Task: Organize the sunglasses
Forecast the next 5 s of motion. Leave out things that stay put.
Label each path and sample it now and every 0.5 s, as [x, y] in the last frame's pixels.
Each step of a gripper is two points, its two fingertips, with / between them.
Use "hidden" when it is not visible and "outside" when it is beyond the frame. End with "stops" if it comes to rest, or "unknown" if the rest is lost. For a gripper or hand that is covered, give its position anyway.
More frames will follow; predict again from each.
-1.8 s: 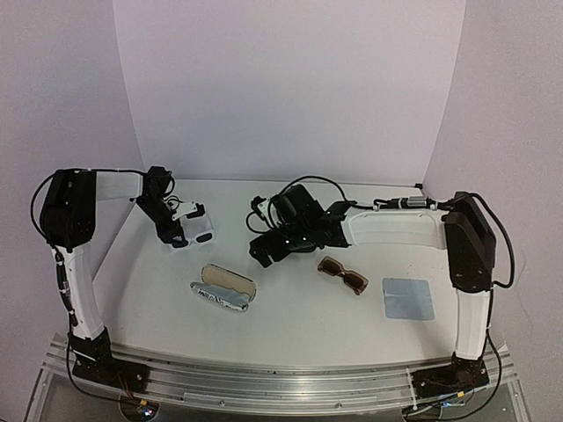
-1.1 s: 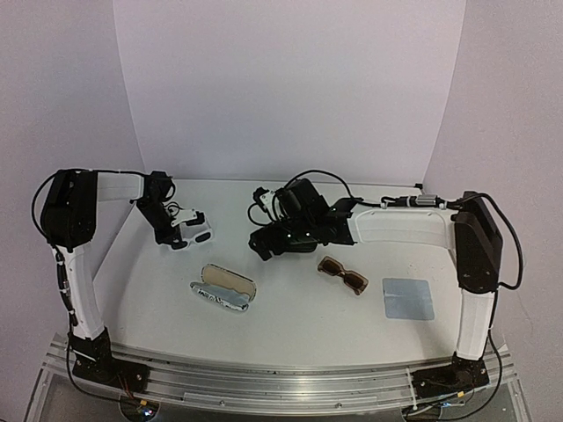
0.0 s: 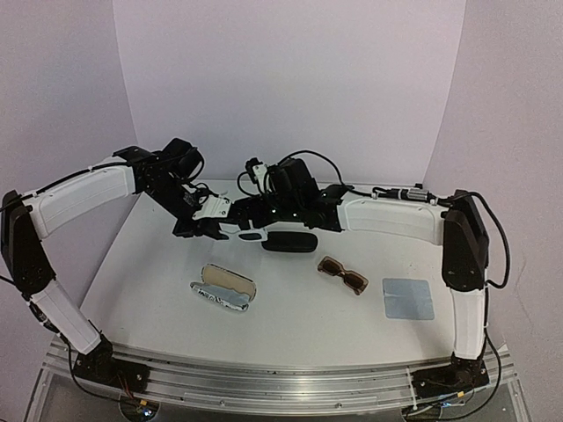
white sunglasses: [238, 234] [238, 240] [238, 241] [239, 231] [244, 215] [246, 203] [246, 201] [248, 199] stops
robot's left gripper: [220, 235]/[220, 236] [218, 241]/[218, 243] [219, 238]/[218, 240] [220, 241]/[219, 242] [232, 227]/[232, 227] [238, 218]/[238, 218] [236, 216]/[236, 216] [235, 215]/[235, 215] [239, 211]/[238, 212] stops
robot's right gripper: [231, 214]/[261, 205] [233, 191]/[264, 183] [248, 226]/[268, 222] [258, 229]/[282, 223] [294, 204]/[305, 203] [266, 196]/[270, 199] [262, 194]/[266, 198] [262, 194]/[267, 200] [265, 203]/[269, 207] [267, 191]/[270, 193] [262, 187]/[263, 188]

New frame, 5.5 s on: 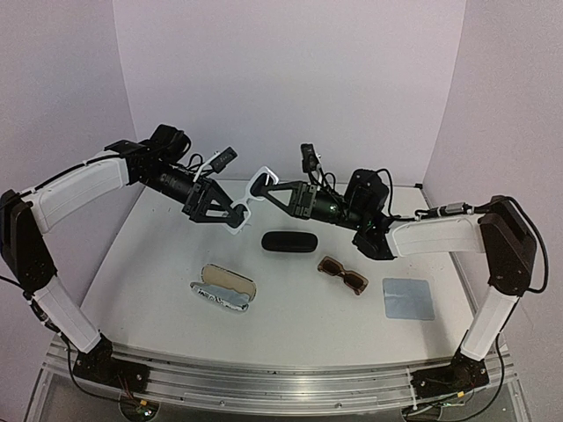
white sunglasses: [252, 200] [252, 201] [247, 203] [245, 207] [252, 204] [258, 199] [258, 198] [257, 198] [252, 198] [237, 197] [210, 207]
robot's left gripper: [236, 209]/[237, 219] [224, 229]/[223, 229] [244, 227]/[234, 223] [242, 219]/[235, 223] [230, 195]/[235, 225] [235, 191]/[247, 228] [240, 199]/[247, 226] [242, 203]/[247, 221] [240, 206]/[244, 222] [214, 200]/[221, 214] [191, 217]/[199, 229]
robot's right gripper: [263, 190]/[263, 191] [263, 193]/[263, 193] [257, 194]/[257, 194] [255, 198]/[255, 198] [270, 200]/[270, 200] [269, 194]/[270, 195] [270, 193]/[271, 194] [270, 194]/[270, 194] [262, 199]/[266, 204] [259, 231]/[271, 236] [245, 269]/[259, 267]

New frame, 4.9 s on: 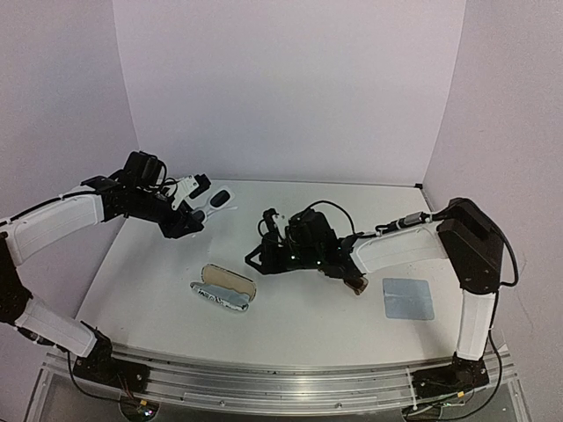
white sunglasses: [210, 207] [208, 213] [213, 226] [216, 248] [220, 271] [221, 282] [222, 291] [223, 299] [226, 303] [227, 306] [228, 309]
flag-print glasses case: [224, 288] [221, 287] [220, 288] [220, 289] [221, 289] [222, 292] [224, 295] [225, 302] [227, 304] [228, 307] [229, 309]
robot's left gripper: [193, 215]/[201, 227] [191, 221]/[199, 233] [198, 239]/[200, 253] [205, 262]/[200, 274] [210, 267]/[203, 277] [212, 276]/[203, 286] [211, 284]/[202, 293] [212, 291]/[202, 300] [215, 296]/[207, 304] stops
robot's right gripper: [246, 260]/[260, 259] [244, 287]/[255, 284] [245, 289]/[255, 284] [252, 276]/[266, 268] [262, 278]/[277, 270] [262, 278]/[277, 270] [261, 279]/[275, 272] [255, 293]/[268, 288] [252, 304]/[261, 300] [255, 305]/[259, 303] [253, 303]/[256, 301]

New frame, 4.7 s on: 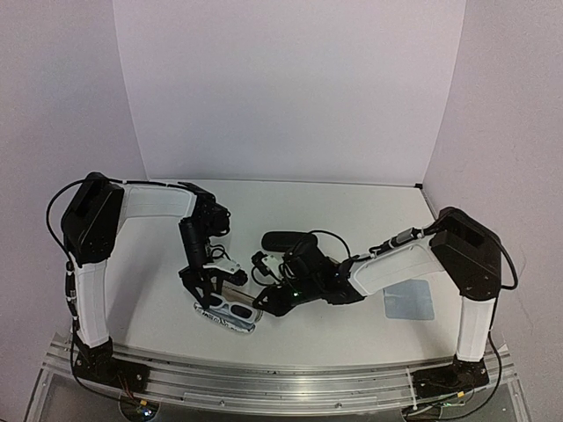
white sunglasses: [228, 307] [227, 310] [227, 314] [228, 312] [230, 312] [234, 311] [238, 311] [242, 309] [247, 302] stops
flag-print glasses case: [229, 309] [229, 310] [229, 311] [229, 310] [231, 309] [235, 309] [238, 309] [242, 307] [247, 301] stops
robot's left gripper: [217, 299]/[208, 307] [217, 301]/[207, 309] [216, 308]/[208, 316] [219, 305]/[208, 317] [221, 301]/[208, 314] [223, 291]/[211, 306] [223, 268]/[215, 291] [227, 261]/[218, 297] [229, 265]/[226, 304] [235, 275]/[231, 314] [238, 280]/[234, 317]
robot's right gripper: [255, 305]/[258, 303] [253, 302]/[256, 300] [253, 301]/[256, 298] [254, 300]/[257, 297] [255, 297]/[257, 295] [257, 297]/[259, 295] [260, 291]/[261, 288] [265, 287]/[266, 284] stops

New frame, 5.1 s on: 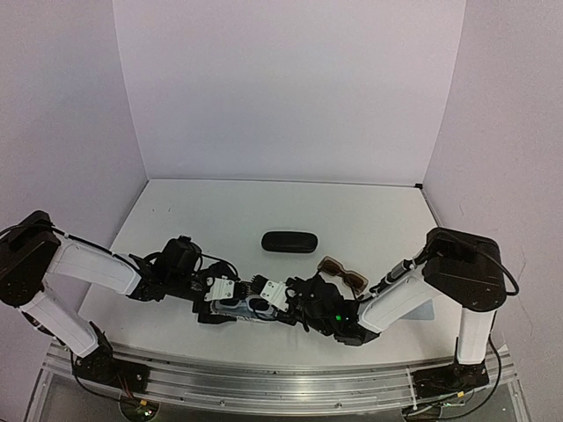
flag-print glasses case: [244, 302] [243, 308] [242, 309] [241, 311] [240, 313] [241, 316] [240, 314] [230, 288] [219, 242] stops
robot's left gripper: [239, 281]/[235, 319] [237, 289]/[232, 323] [236, 291]/[231, 322] [232, 301]/[228, 321] [235, 294]/[228, 330] [257, 290]/[246, 327] [253, 305]/[243, 331] [231, 277]/[226, 296] [228, 234]/[224, 250] [230, 231]/[226, 256] [229, 227]/[223, 253]
robot's right gripper: [268, 288]/[269, 285] [265, 294]/[266, 291] [261, 304]/[268, 289] [253, 316]/[265, 290] [259, 317]/[275, 288] [274, 308]/[294, 283] [289, 302]/[311, 278] [295, 295]/[318, 272] [294, 288]/[317, 266] [292, 281]/[315, 259] [295, 237]/[313, 216]

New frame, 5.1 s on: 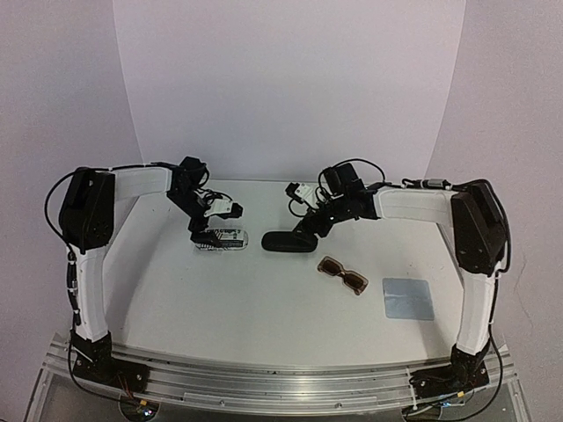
black glasses case: [289, 242] [288, 240] [289, 242] [279, 232] [254, 198] [233, 180] [221, 179] [221, 182] [222, 185] stops
robot's left gripper: [227, 219]/[221, 246] [219, 211]/[214, 242] [218, 218]/[213, 249] [220, 210]/[218, 236] [208, 185]/[211, 206] [216, 162]/[206, 183] [217, 158]/[210, 173] [216, 158]/[210, 170] [218, 167]/[215, 178] [219, 171]/[218, 184] [218, 171]/[221, 182]
robot's right gripper: [293, 236]/[308, 213] [285, 253]/[295, 228] [287, 252]/[295, 228] [288, 251]/[293, 238] [256, 205]/[262, 191] [220, 198]/[226, 181] [215, 193]/[225, 178] [216, 193]/[225, 177] [216, 200]/[233, 179] [227, 202]/[245, 184] [231, 199]/[252, 186]

